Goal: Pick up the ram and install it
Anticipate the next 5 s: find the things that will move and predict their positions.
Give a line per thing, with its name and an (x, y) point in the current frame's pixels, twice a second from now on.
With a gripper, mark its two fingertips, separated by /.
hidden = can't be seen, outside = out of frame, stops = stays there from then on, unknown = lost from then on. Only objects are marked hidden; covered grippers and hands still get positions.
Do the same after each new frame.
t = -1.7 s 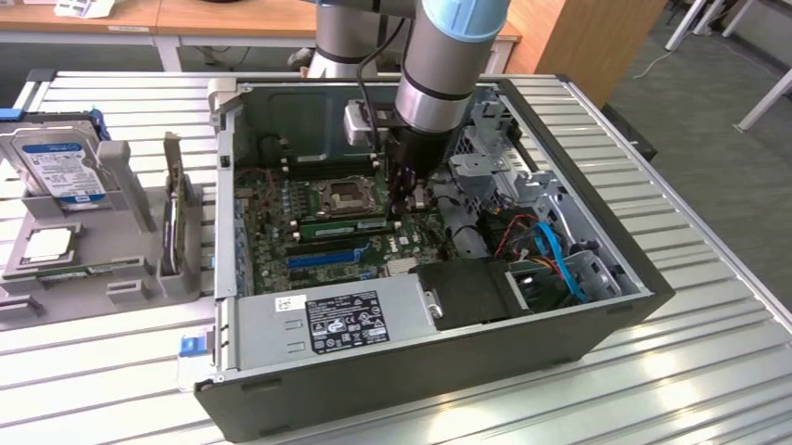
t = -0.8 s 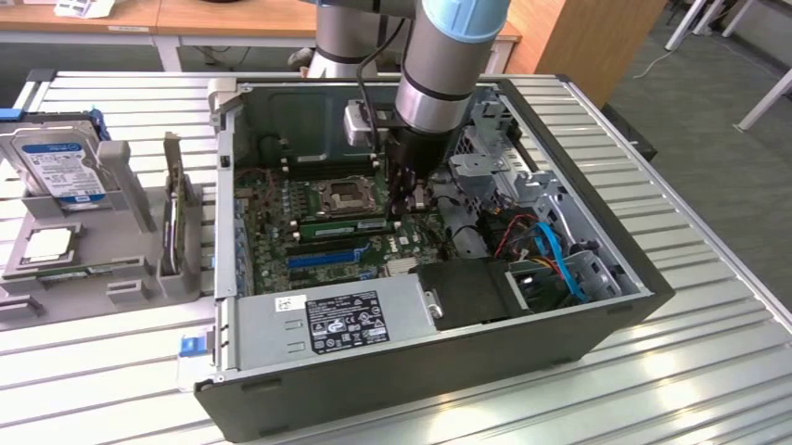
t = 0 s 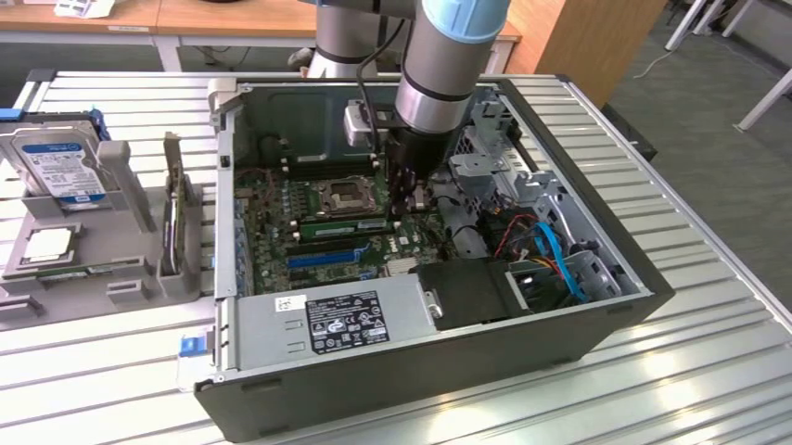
black robot gripper: (394, 221)/(394, 216) (394, 221)/(394, 216) (394, 221)/(394, 216) (394, 221)/(394, 216) (394, 221)/(394, 216) (394, 220)/(394, 215) (395, 217)/(395, 212) (396, 212)/(396, 207) (396, 208)/(396, 203) stops

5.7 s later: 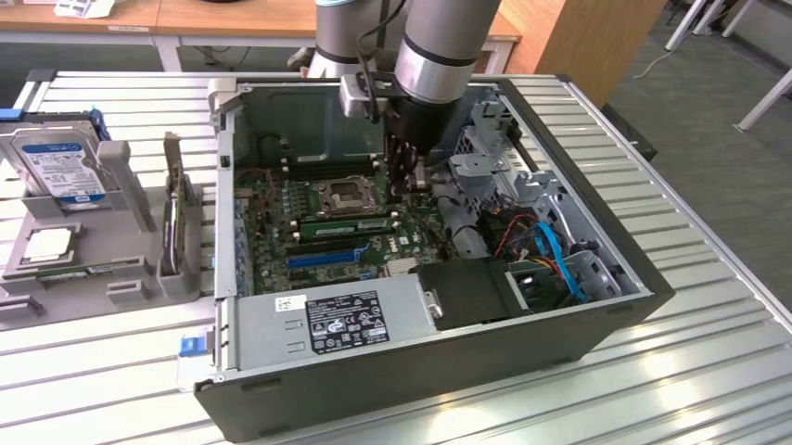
black robot gripper: (392, 203)/(392, 198) (383, 203)/(383, 199) (375, 204)/(375, 199) (368, 205)/(368, 200) (361, 206)/(361, 201) (354, 206)/(354, 201) (347, 207)/(347, 202) (341, 208)/(341, 203) (334, 209)/(334, 204) stops

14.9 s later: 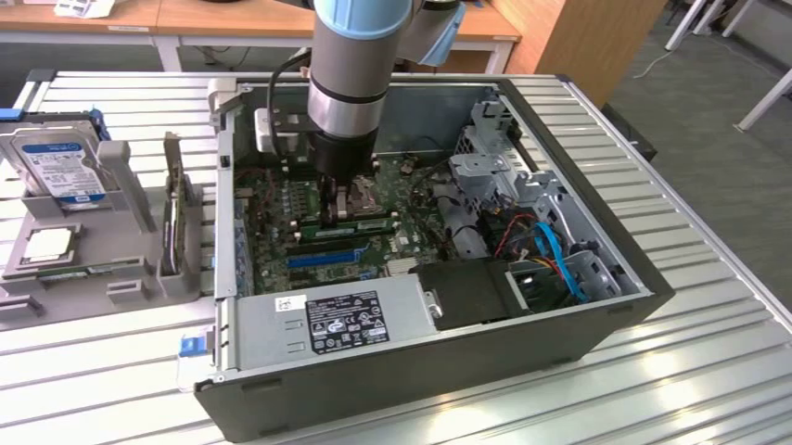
black robot gripper: (328, 226)/(328, 221) (328, 226)/(328, 221) (328, 225)/(328, 220) (328, 222)/(328, 217) (328, 219)/(328, 214) (328, 214)/(328, 209) (328, 208)/(328, 203) (328, 203)/(328, 198) (329, 196)/(329, 191) (329, 190)/(329, 185) (329, 185)/(329, 180)

